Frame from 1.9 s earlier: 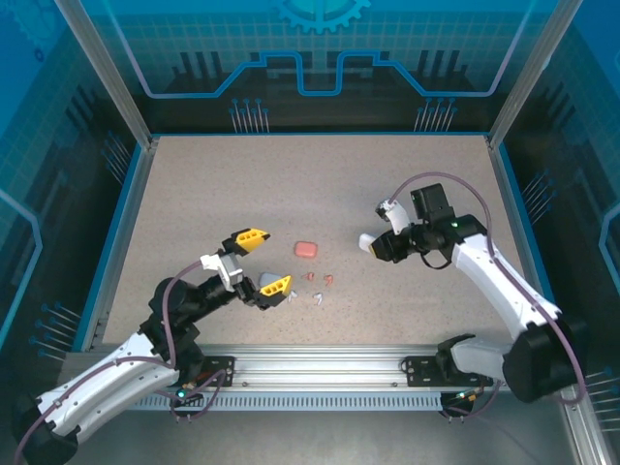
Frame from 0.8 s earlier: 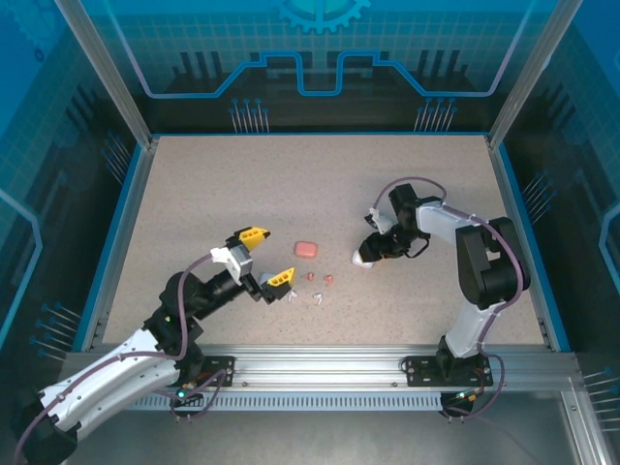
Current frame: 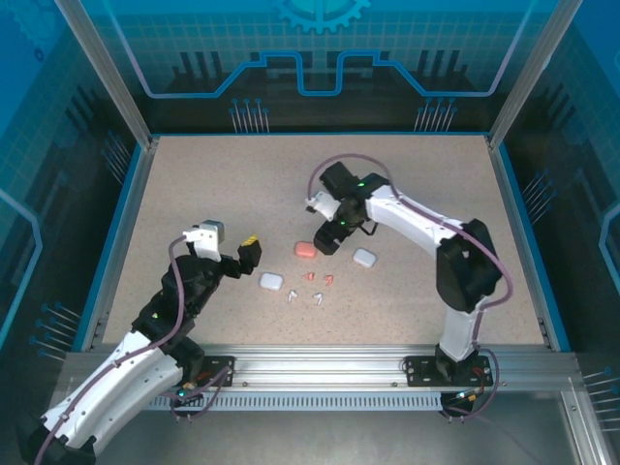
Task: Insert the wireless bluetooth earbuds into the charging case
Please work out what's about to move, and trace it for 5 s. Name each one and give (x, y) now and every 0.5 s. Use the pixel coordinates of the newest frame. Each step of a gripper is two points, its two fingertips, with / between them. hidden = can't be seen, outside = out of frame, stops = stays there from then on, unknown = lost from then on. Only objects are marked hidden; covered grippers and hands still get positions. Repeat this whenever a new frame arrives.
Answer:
pink charging case: (306, 249) hidden hidden hidden (309, 246) (321, 245) (320, 246) (318, 247) (316, 243) (314, 238) (311, 240)
robot's left gripper: (219, 230)/(254, 236) (212, 238)/(246, 240) (212, 238)/(246, 240) (212, 238)/(246, 240) (222, 241)/(255, 242) (272, 235)/(293, 240) (296, 244)/(310, 249) (304, 245)/(314, 247) (308, 245)/(316, 247) (311, 246)/(315, 247) (306, 241)/(308, 244)
robot's right gripper: (324, 247)/(341, 225) (305, 264)/(313, 237) (308, 267)/(314, 246) (307, 262)/(310, 249) (315, 257)/(318, 244) (326, 254)/(330, 239) (322, 255)/(326, 239) (317, 256)/(322, 240) (317, 255)/(322, 240) (314, 256)/(322, 232) (336, 246)/(355, 212)

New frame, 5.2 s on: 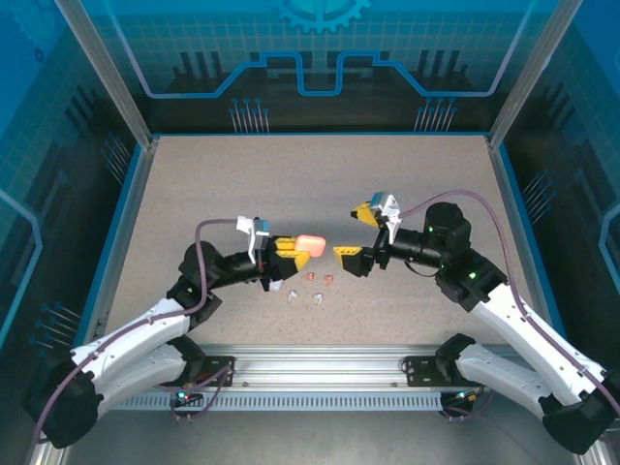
pink charging case: (310, 245) (308, 246) (307, 247) (306, 247) (306, 247) (306, 246) (306, 244) (303, 244) (294, 248) (286, 250) (285, 251)
robot's left gripper: (307, 248)/(308, 253) (306, 248)/(307, 254) (305, 247)/(306, 254) (305, 248)/(306, 255) (304, 248)/(306, 255) (304, 247)/(306, 254) (303, 248)/(305, 254) (301, 251)/(303, 257) (292, 255)/(293, 262) (284, 256)/(286, 264) (284, 256)/(286, 264)
robot's right gripper: (336, 248)/(352, 214) (320, 254)/(331, 220) (314, 246)/(325, 214) (313, 236)/(326, 204) (310, 248)/(319, 211) (308, 247)/(318, 214) (312, 231)/(324, 200) (320, 225)/(335, 196) (344, 236)/(366, 227) (327, 273)/(344, 268) (318, 275)/(333, 270)

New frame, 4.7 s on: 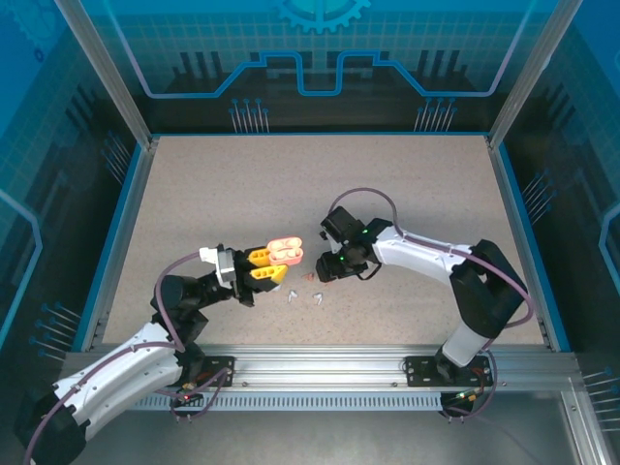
pink charging case: (285, 251) (286, 252) (285, 252) (284, 252) (285, 251) (293, 248) (302, 248) stops
pink earbud: (309, 276) hidden hidden hidden hidden hidden (324, 234) hidden hidden hidden hidden
robot's left gripper: (284, 256)/(286, 264) (284, 256)/(286, 264) (283, 257)/(285, 265) (283, 257)/(284, 264) (283, 257)/(285, 264) (290, 254)/(292, 260) (300, 253)/(303, 259) stops
robot's right gripper: (324, 275)/(340, 271) (311, 275)/(325, 271) (306, 277)/(319, 273) (308, 277)/(317, 274) (311, 274)/(317, 272) (336, 244)/(343, 239) (342, 228)/(348, 221) (312, 245)/(316, 237) (307, 242)/(310, 234) (305, 246)/(308, 238) (304, 252)/(307, 243)

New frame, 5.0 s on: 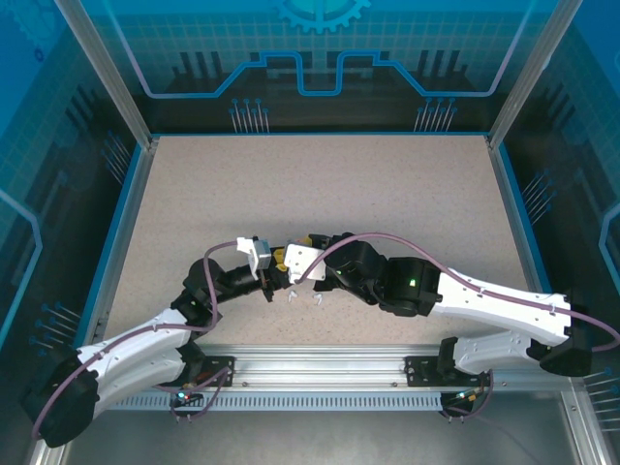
pink charging case: (304, 250) (304, 250) (304, 250) (296, 249) (288, 248) (289, 249) (289, 249) (290, 248) (289, 248) (292, 249) (304, 251)
pink earbud: hidden hidden (299, 252) (291, 252) (283, 252) (284, 252) (285, 252) (285, 252) (284, 252) (287, 252) (299, 253)
pink earbud: hidden hidden hidden (328, 280) (328, 280) (328, 280) (328, 280) (328, 280) (328, 279) hidden (348, 230)
robot's left gripper: (303, 256)/(306, 262) (303, 257)/(305, 263) (302, 256)/(304, 262) (293, 254)/(295, 260) (286, 254)/(288, 261) (287, 255)/(289, 262) (287, 254)/(289, 261) (287, 254)/(289, 261) (286, 255)/(289, 261) (288, 254)/(291, 261) (300, 257)/(303, 263)
robot's right gripper: (304, 252)/(307, 243) (302, 256)/(306, 244) (309, 257)/(321, 225) (344, 235)/(376, 215) (334, 270)/(353, 265) (325, 276)/(341, 272) (322, 281)/(336, 277) (323, 281)/(333, 278) (326, 280)/(332, 278) (333, 259)/(338, 257) (357, 234)/(361, 230)

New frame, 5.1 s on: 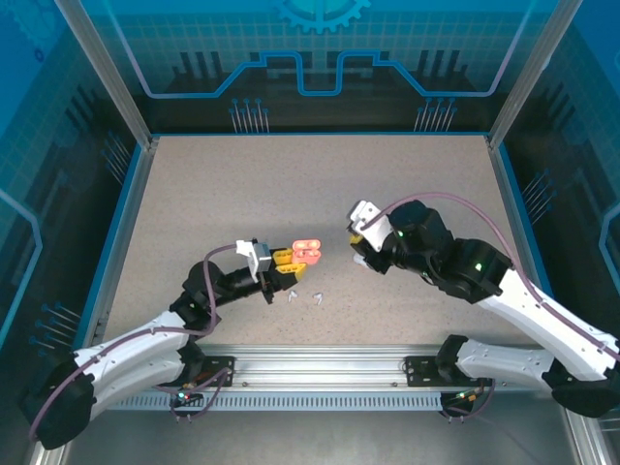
pink charging case: (306, 252) (308, 254) (308, 254) (308, 254) (308, 255) (308, 254) (308, 253) (306, 252) (306, 256) (313, 251) (324, 251)
pink earbud: (348, 230) (312, 255) hidden hidden hidden hidden (314, 254) (313, 254) hidden hidden hidden
robot's left gripper: (303, 258)/(305, 264) (306, 259)/(308, 266) (305, 259)/(307, 265) (305, 259)/(307, 265) (305, 259)/(307, 266) (305, 259)/(307, 266) (304, 258)/(306, 265) (304, 258)/(306, 264) (303, 258)/(305, 265) (306, 256)/(308, 262) (326, 246)/(330, 249)
robot's right gripper: (354, 237)/(358, 232) (330, 251)/(332, 245) (322, 250)/(324, 244) (319, 251)/(320, 245) (317, 257)/(319, 249) (313, 266)/(316, 248) (331, 248)/(351, 209) (312, 270)/(320, 241) (314, 270)/(316, 246) (336, 248)/(359, 226) (382, 258)/(417, 247)

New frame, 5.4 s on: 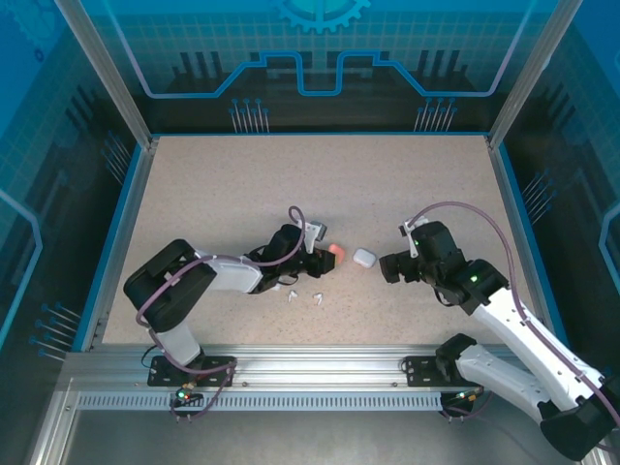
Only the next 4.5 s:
white charging case: (271, 281) (271, 281) (271, 281) (271, 281) (271, 281) hidden hidden hidden hidden (325, 241)
robot's left gripper: (331, 258)/(335, 259) (324, 261)/(335, 263) (298, 239)/(320, 245) (226, 220)/(258, 224) (207, 222)/(239, 227) (206, 226)/(239, 230) (206, 227)/(239, 231) (222, 226)/(252, 230) (285, 235)/(302, 244) (307, 241)/(317, 249)
robot's right gripper: (388, 260)/(424, 249) (391, 263)/(427, 252) (379, 267)/(410, 254) (324, 275)/(349, 254) (275, 288)/(289, 264) (270, 295)/(278, 273) (273, 293)/(278, 279) (301, 262)/(308, 249) (328, 251)/(336, 233) (326, 252)/(332, 234)

